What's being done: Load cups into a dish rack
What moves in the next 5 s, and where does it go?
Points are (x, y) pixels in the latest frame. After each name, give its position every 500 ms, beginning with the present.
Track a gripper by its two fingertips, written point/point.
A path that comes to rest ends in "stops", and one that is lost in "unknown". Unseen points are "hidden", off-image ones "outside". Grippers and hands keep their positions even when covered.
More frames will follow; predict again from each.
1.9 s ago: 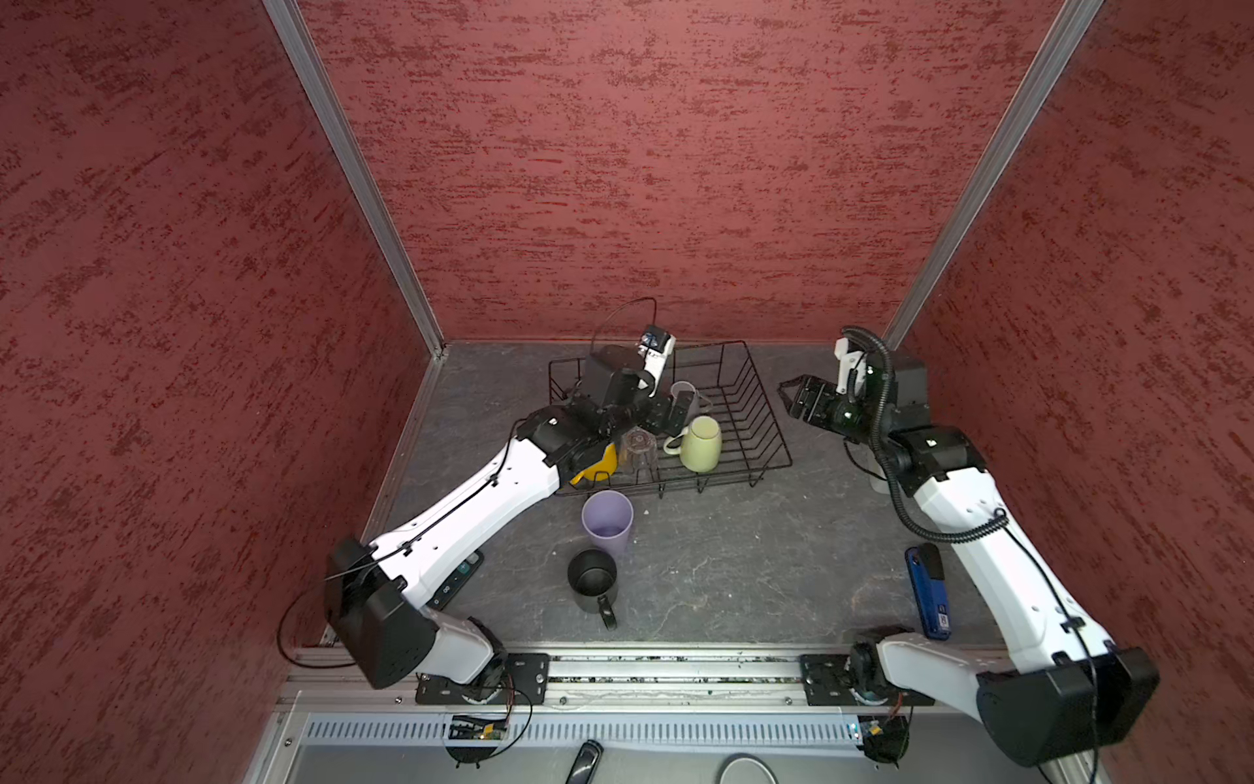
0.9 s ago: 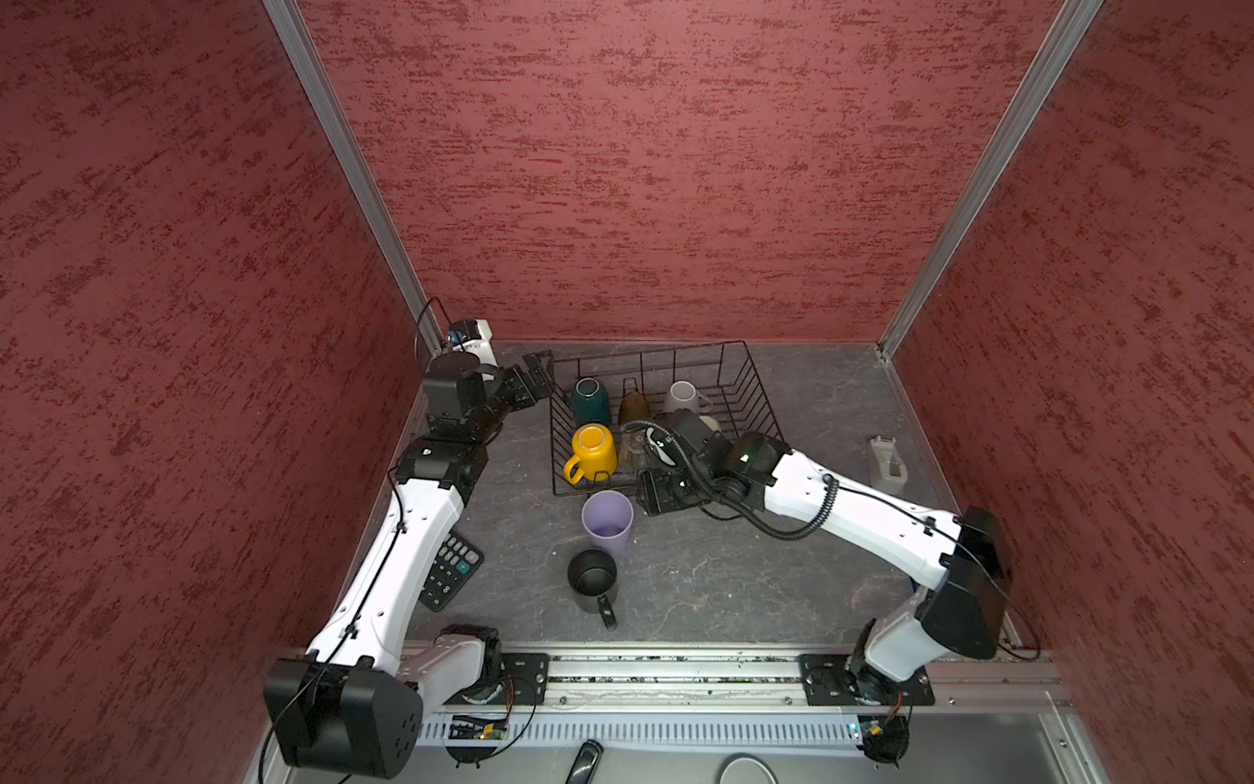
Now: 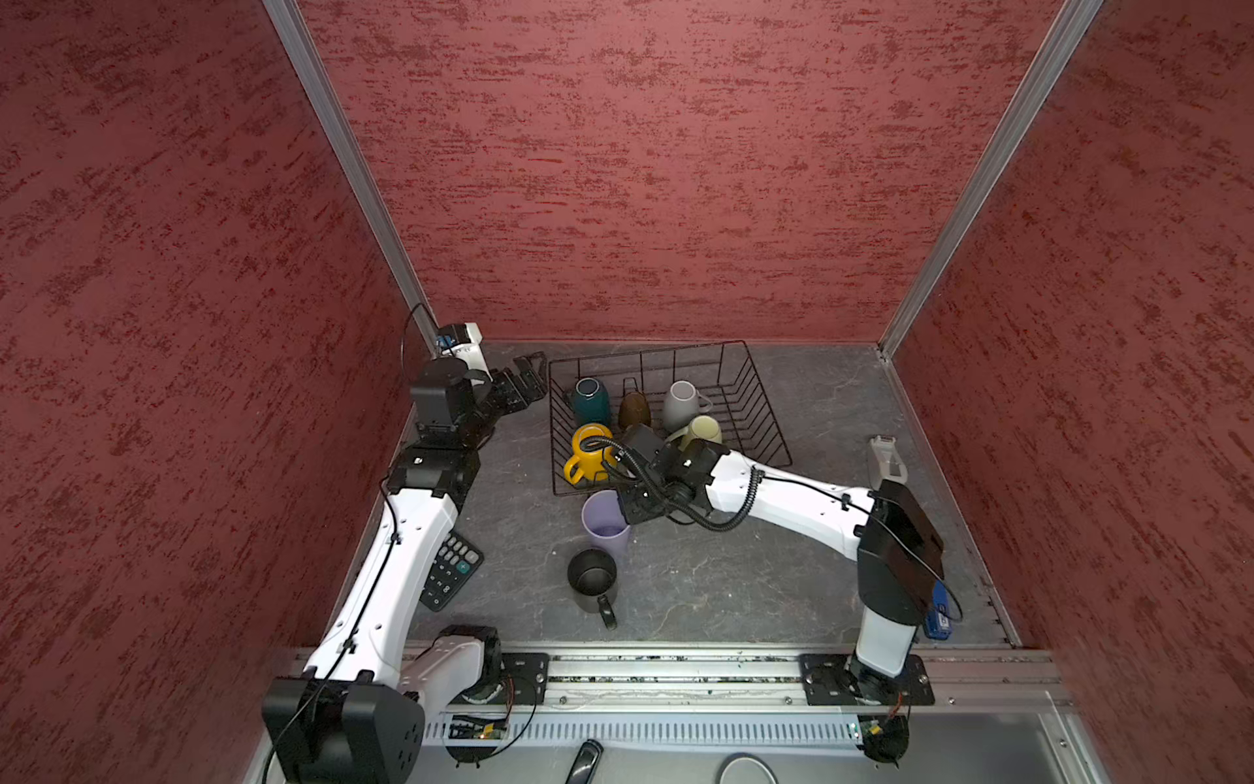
lavender cup: (607, 521) (614, 517) (644, 494) (689, 459) (704, 435) (699, 419) (695, 403) stops
robot's left gripper: (498, 371)/(543, 356) (498, 371)/(542, 355) (498, 369)/(542, 354) (529, 357)/(571, 355) (607, 378)/(642, 415) (656, 380)/(674, 433) (671, 373)/(686, 430) (686, 374)/(695, 434) (691, 375)/(697, 435) (693, 375)/(698, 429) (695, 376)/(702, 423)
robot's right gripper: (622, 511)/(637, 507) (632, 506)/(634, 506) (671, 509)/(674, 508) (720, 461)/(722, 460) (754, 420)/(756, 421) (740, 392)/(741, 393) (728, 400)/(729, 400) stops

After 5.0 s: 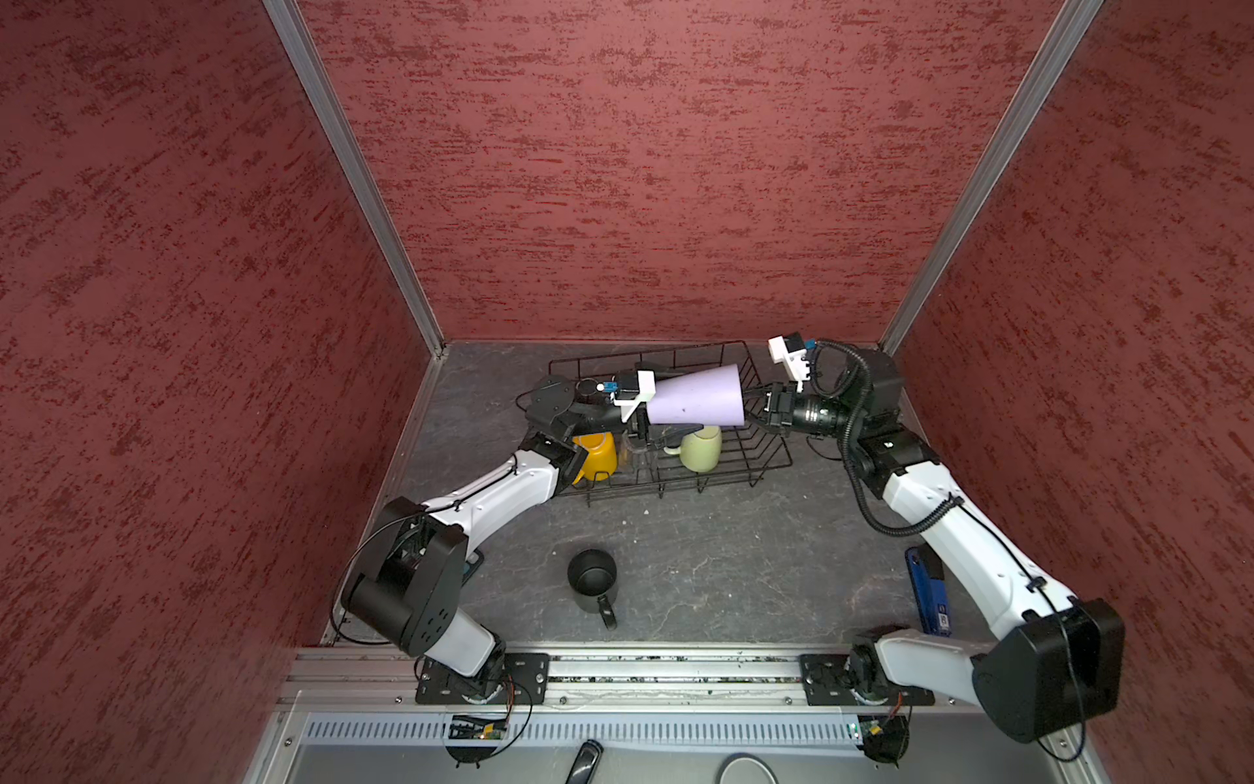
lavender cup: (696, 398) (698, 374) (708, 323) (728, 342) (733, 365) (739, 388) (737, 400) (735, 412) (735, 414) (733, 424) (735, 425)
robot's left gripper: (695, 376)/(702, 423) (689, 357)/(702, 401) (692, 315)/(712, 338) (720, 338)/(746, 352) (728, 371)/(756, 394) (719, 375)/(745, 400) (725, 385)/(746, 414) (716, 392)/(735, 421) (714, 391)/(732, 420) (720, 399)/(736, 433) (718, 397)/(738, 438)
robot's right gripper: (723, 398)/(724, 401) (759, 373)/(787, 389) (796, 378)/(841, 394) (796, 390)/(842, 405) (790, 405)/(835, 418) (782, 411)/(823, 425) (779, 412)/(819, 426) stops

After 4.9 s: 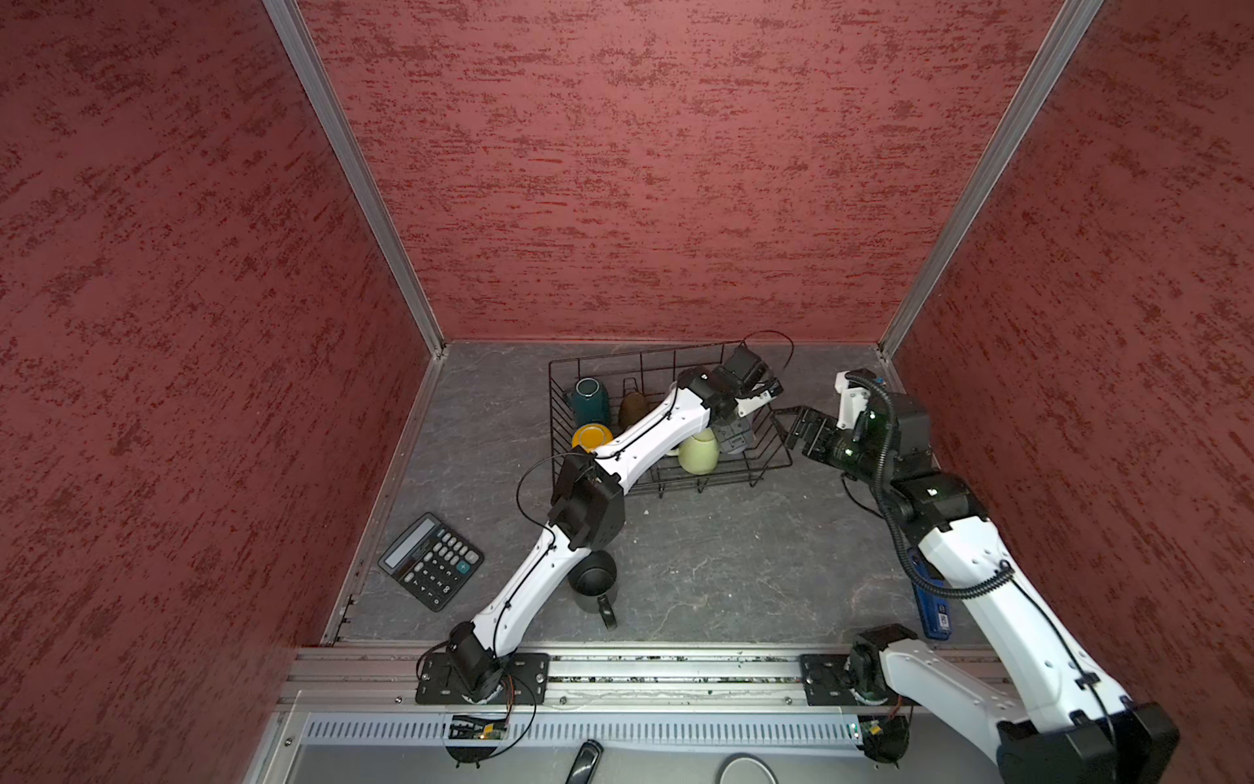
black mug: (594, 580) (594, 580) (594, 580) (594, 580) (594, 580) (593, 580) (591, 580) (600, 566) (649, 492) (694, 425) (698, 412)
robot's left gripper: (718, 397)/(738, 438) (718, 385)/(744, 424) (647, 320)/(693, 339) (540, 334)/(589, 332) (520, 352)/(567, 344) (514, 352)/(561, 344) (510, 349)/(557, 341) (507, 352)/(554, 345) (537, 338)/(580, 346) (605, 349)/(635, 383) (656, 371)/(672, 417)
robot's right gripper: (772, 414)/(809, 429) (787, 402)/(824, 415) (758, 398)/(790, 402) (635, 498)/(663, 486) (602, 568)/(626, 554) (602, 578)/(622, 569) (603, 568)/(613, 564) (611, 561)/(614, 560) (674, 465)/(677, 465) (724, 426)/(727, 426) (722, 403)/(724, 403)

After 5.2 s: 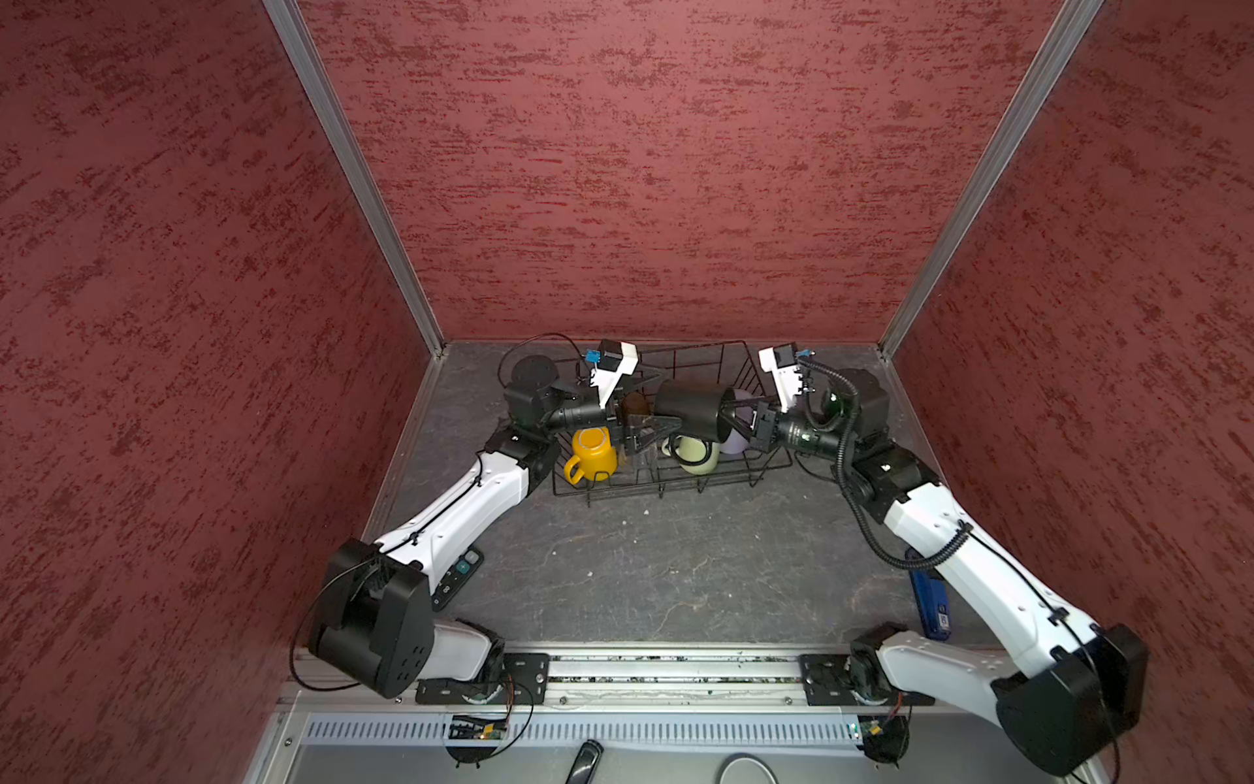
black mug: (694, 414) (688, 416) (688, 414) (688, 414) (688, 414) (688, 415) (689, 412) (680, 396) (682, 380) (683, 368) (684, 361)
robot's left gripper: (669, 374)/(681, 422) (688, 384)/(692, 435) (699, 391)/(699, 443) (700, 390)/(698, 444) (701, 391)/(698, 439) (705, 395)/(701, 441) (706, 392)/(702, 437) (692, 375)/(695, 415) (682, 337)/(704, 355) (672, 346)/(702, 359) (669, 347)/(700, 360)
robot's right gripper: (716, 407)/(718, 406) (710, 408)/(711, 407) (709, 405)/(709, 404) (707, 411)/(708, 410) (706, 411)/(706, 409) (704, 412)/(705, 411) (705, 410)/(706, 407) (715, 401)/(724, 395) (775, 383)/(805, 389) (780, 424)/(802, 426) (773, 438)/(790, 440)

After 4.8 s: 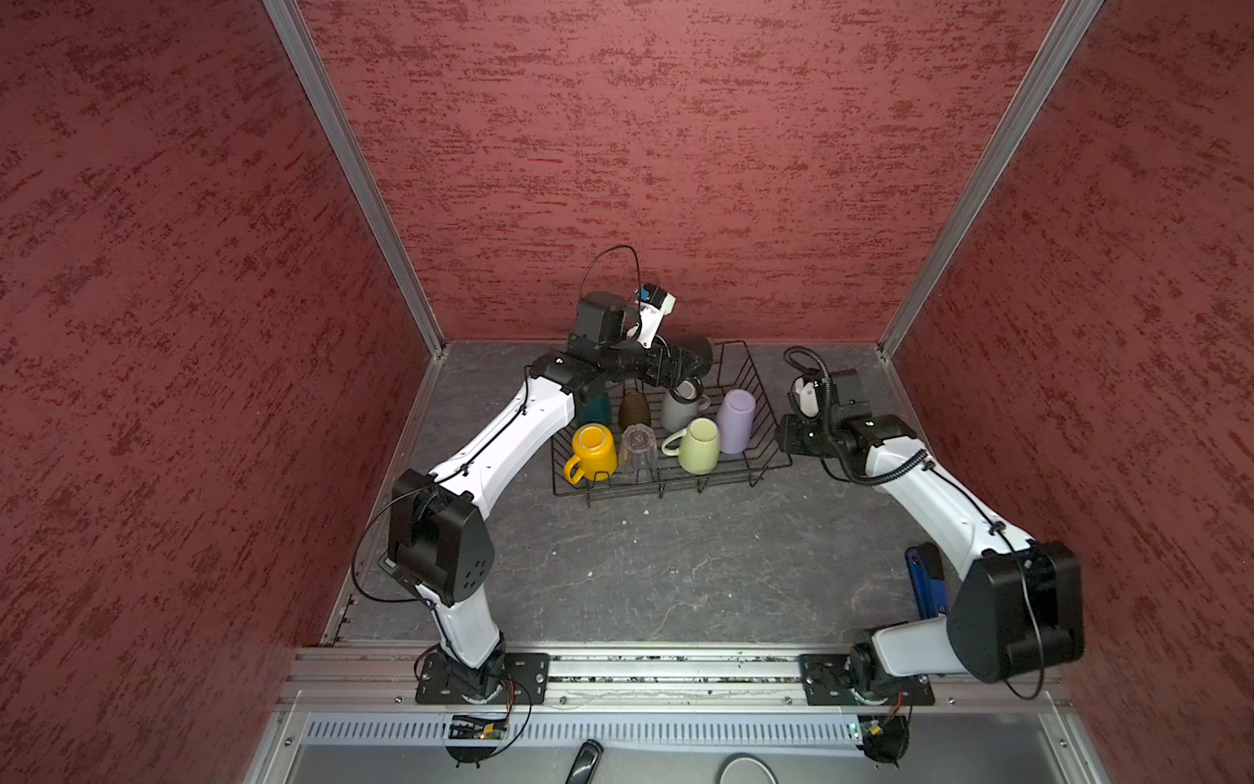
lavender cup: (737, 421) (737, 421) (737, 424) (732, 429) (722, 435) (704, 441) (687, 445) (680, 450) (680, 455) stops
black mug: (684, 361) (684, 361) (684, 361) (687, 363) (696, 368) (702, 375) (696, 379) (688, 386) (690, 393) (693, 401) (692, 406)
black wire dish rack: (664, 417) (664, 417) (663, 419) (658, 422) (649, 424) (630, 427) (611, 430) stops
yellow mug: (592, 455) (592, 455) (591, 454) (585, 453) (575, 453) (557, 454) hidden (523, 455) stops
pale green mug: (698, 445) (698, 445) (697, 447) (690, 452) (677, 455) (658, 459) (641, 464) (633, 468) stops
teal cup: (590, 402) (590, 402) (591, 402) (592, 402) hidden (556, 402) stops
brown cup: (635, 408) (635, 408) (636, 408) (633, 409) (625, 411) (608, 414) (594, 417) hidden hidden hidden hidden
light grey mug: (682, 404) (682, 404) (683, 405) (680, 409) (672, 411) (655, 414) (639, 419) stops
clear glass: (639, 451) (639, 451) (638, 451) (632, 451) (620, 452) (602, 455) (585, 459) (577, 461) hidden hidden hidden
robot's left gripper: (669, 346)/(700, 360) (669, 348)/(700, 361) (669, 348)/(699, 362) (669, 348)/(700, 362) (679, 359)/(711, 374) (686, 359)/(719, 375) (673, 362)/(707, 377) (668, 369)/(702, 383) (668, 376)/(702, 389) (678, 395)/(711, 409) (676, 398)/(709, 412)
robot's right gripper: (775, 434)/(794, 436) (771, 443)/(785, 445) (774, 453)/(779, 453) (772, 464)/(775, 464) (755, 474)/(759, 474) (732, 479)/(736, 480) (711, 485)/(718, 485) (698, 492)/(708, 491) (692, 502)/(709, 501) (690, 503)/(716, 503) (691, 498)/(729, 500)

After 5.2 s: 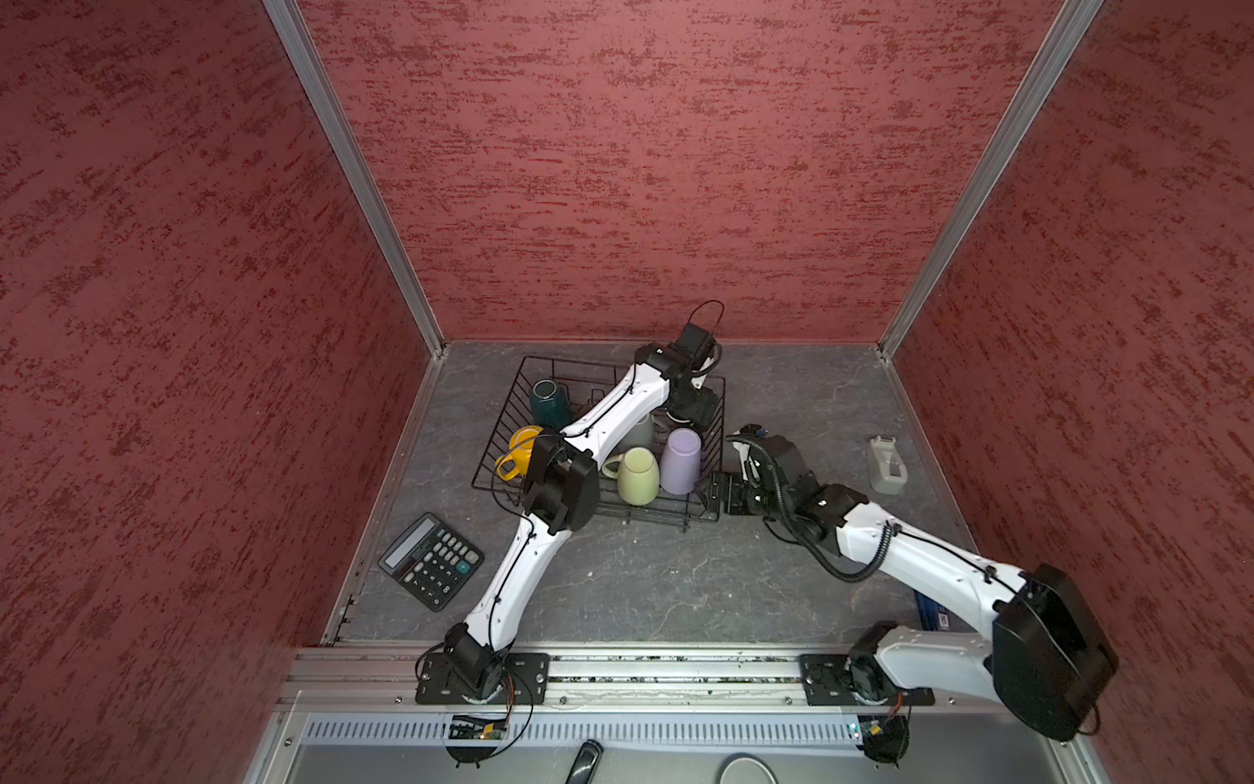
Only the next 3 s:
robot's left gripper: (677, 403)/(709, 417) (674, 403)/(714, 420) (677, 374)/(719, 390) (554, 338)/(606, 347) (464, 445)/(515, 437) (465, 456)/(512, 447) (484, 433)/(532, 431)
robot's right gripper: (695, 487)/(735, 490) (722, 460)/(762, 468) (750, 419)/(791, 429) (804, 421)/(849, 434) (816, 434)/(862, 446) (820, 449)/(866, 458) (825, 441)/(873, 451)

